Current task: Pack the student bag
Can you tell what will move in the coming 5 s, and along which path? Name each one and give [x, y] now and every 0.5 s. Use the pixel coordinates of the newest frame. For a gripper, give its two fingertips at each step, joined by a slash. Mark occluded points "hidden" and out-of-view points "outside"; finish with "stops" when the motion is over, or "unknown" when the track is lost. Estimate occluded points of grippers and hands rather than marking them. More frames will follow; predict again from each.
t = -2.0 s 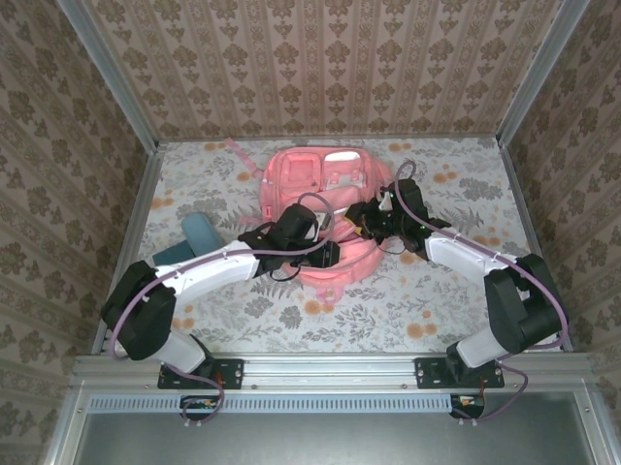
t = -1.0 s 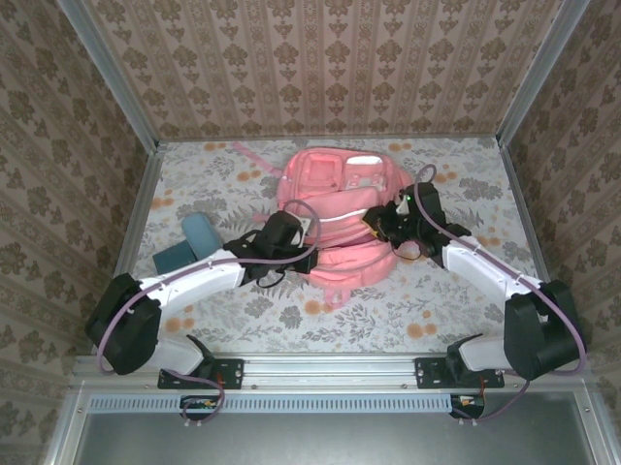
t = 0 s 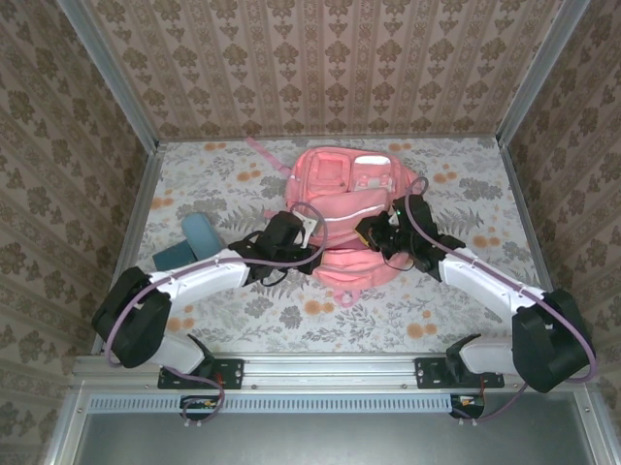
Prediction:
light blue pencil case: [207, 241] [207, 241] [207, 241] [207, 241] [207, 241] [225, 248] [243, 254] [258, 260] [259, 254] [262, 225] [300, 216]
robot's left gripper: [319, 255]/[319, 255] [291, 240]/[291, 240] [293, 229]/[293, 229] [230, 214]/[257, 209] [186, 248]/[214, 233] [205, 242]/[224, 234] [242, 262]/[270, 259] [239, 251]/[272, 250] [249, 252]/[274, 251] [249, 217]/[267, 213] [301, 211]/[315, 202]
robot's right gripper: [356, 228]/[357, 231] [358, 228]/[360, 230] [361, 225]/[362, 227] [360, 227]/[362, 229] [359, 226]/[360, 229] [358, 226]/[360, 228] [359, 227]/[360, 229] [360, 229]/[362, 231] [360, 229]/[362, 231] [370, 230]/[388, 247] [344, 236]/[368, 241]

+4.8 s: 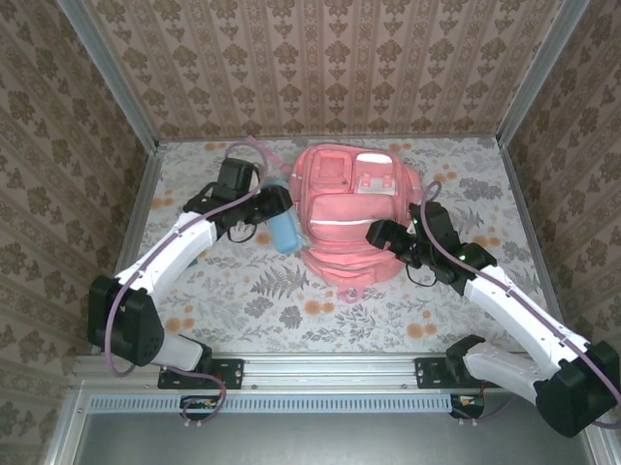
light blue pencil case: [281, 216] [327, 215] [367, 200] [404, 191] [424, 203] [423, 207] [424, 210] [421, 211] [405, 211] [390, 210] [381, 205]
robot's left gripper: [272, 209]/[288, 202] [319, 209]/[331, 200] [319, 209]/[340, 193] [308, 204]/[337, 211] [346, 224]/[362, 250] [347, 222]/[357, 247] [350, 225]/[354, 243] [353, 220]/[353, 221] [351, 194]/[351, 194] [352, 196]/[352, 196] [354, 198]/[354, 198]
robot's right gripper: [370, 233]/[394, 246] [328, 242]/[349, 243] [339, 234]/[348, 236] [400, 218]/[408, 222] [415, 228]/[423, 233] [413, 232]/[421, 237] [415, 232]/[423, 237] [418, 239]/[426, 245] [397, 245]/[402, 252] [387, 227]/[392, 234] [387, 209]/[400, 223]

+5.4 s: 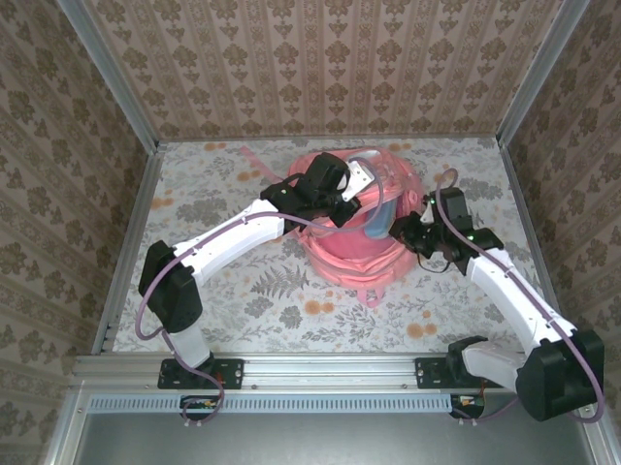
pink backpack: [356, 215] [356, 215] [358, 216] [360, 217] [359, 216] [359, 216] [349, 213] [335, 209] stops
robot's left gripper: [354, 199]/[354, 199] [355, 200]/[355, 200] [362, 207]/[362, 208] [370, 210]/[370, 210] [327, 197]/[346, 200] [297, 218]/[309, 213] [307, 217]/[310, 216] [290, 226]/[290, 226] [288, 226]/[288, 226] [291, 227]/[291, 227] [294, 229]/[294, 229]
robot's right gripper: [391, 231]/[394, 234] [380, 235]/[382, 237] [392, 211]/[395, 215] [413, 229]/[424, 243] [399, 234]/[416, 250] [375, 243]/[396, 258] [378, 242]/[398, 254] [367, 218]/[388, 226] [356, 228]/[380, 231] [322, 266]/[333, 268] [325, 262]/[336, 266]

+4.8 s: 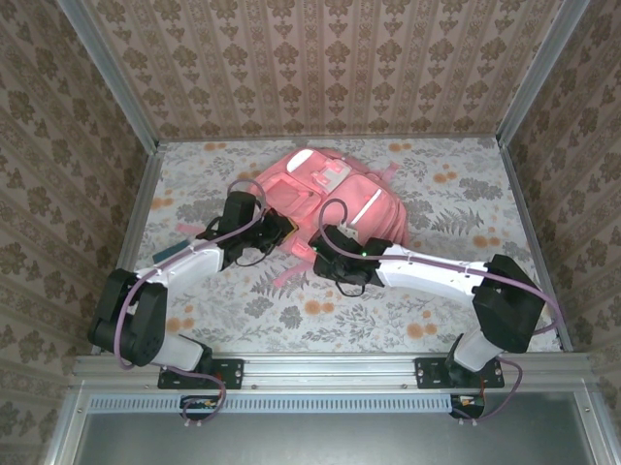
pink backpack: [332, 208] [332, 208] [331, 208] [329, 208] [321, 209] [307, 210] [306, 210] [307, 210] [314, 214] [330, 218] [329, 215]
robot's left gripper: [294, 229]/[294, 229] [294, 229]/[294, 229] [294, 230]/[294, 230] [282, 226]/[282, 226] [261, 222]/[269, 213] [256, 245]/[264, 232] [270, 244]/[274, 236] [272, 242]/[272, 242] [271, 238]/[271, 238] [254, 222]/[263, 211] [263, 244]/[270, 232]
robot's right gripper: [322, 264]/[330, 266] [327, 263]/[336, 266] [330, 265]/[332, 266] [358, 262]/[358, 262] [340, 261]/[340, 261] [295, 256]/[295, 256] [291, 257]/[291, 257] [310, 256]/[310, 256] [359, 242]/[359, 242] [320, 268]/[320, 267] [302, 257]/[303, 257]

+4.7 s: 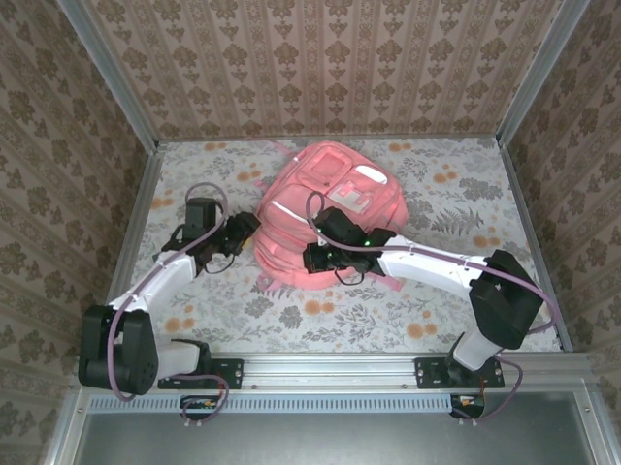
robot's left gripper: [250, 236]/[259, 224] [268, 242]/[274, 232] [276, 239]/[276, 239] [275, 237]/[275, 237] [277, 236]/[277, 236] [270, 237]/[285, 225] [301, 214]/[312, 209] [321, 208]/[325, 205] stops
robot's right gripper: [307, 260]/[307, 260] [302, 257]/[303, 257] [314, 260]/[314, 259] [357, 244]/[357, 244] [374, 228]/[374, 228] [366, 212]/[390, 214] [346, 214]/[367, 218] [340, 222]/[361, 226] [338, 238]/[357, 239] [341, 253]/[353, 251] [349, 248]/[361, 243]

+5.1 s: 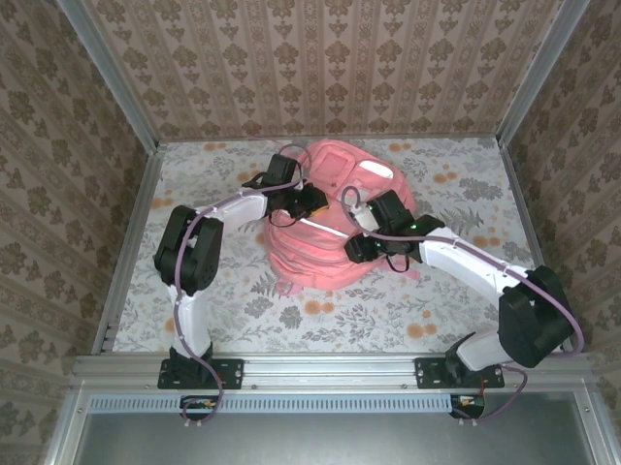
pink backpack: [338, 215] [338, 215] [340, 217] [346, 220] [346, 221] [346, 221] [346, 221] [346, 221] [346, 221] [356, 221] [358, 219]
robot's left gripper: [323, 208]/[327, 206] [323, 208]/[327, 206] [327, 207]/[327, 207] [331, 207]/[331, 207] [309, 210]/[318, 204] [309, 249]/[324, 248] [324, 262]/[335, 262] [328, 264]/[330, 264] [328, 263]/[328, 263] [317, 257]/[317, 257] [317, 256]/[317, 256]
robot's right gripper: [349, 250]/[360, 244] [350, 246]/[356, 242] [348, 250]/[348, 250] [330, 261]/[333, 259] [350, 244]/[371, 249] [345, 239]/[356, 249] [343, 237]/[350, 245] [342, 239]/[349, 247] [344, 242]/[347, 245] [360, 240]/[360, 240] [369, 240]/[370, 240]

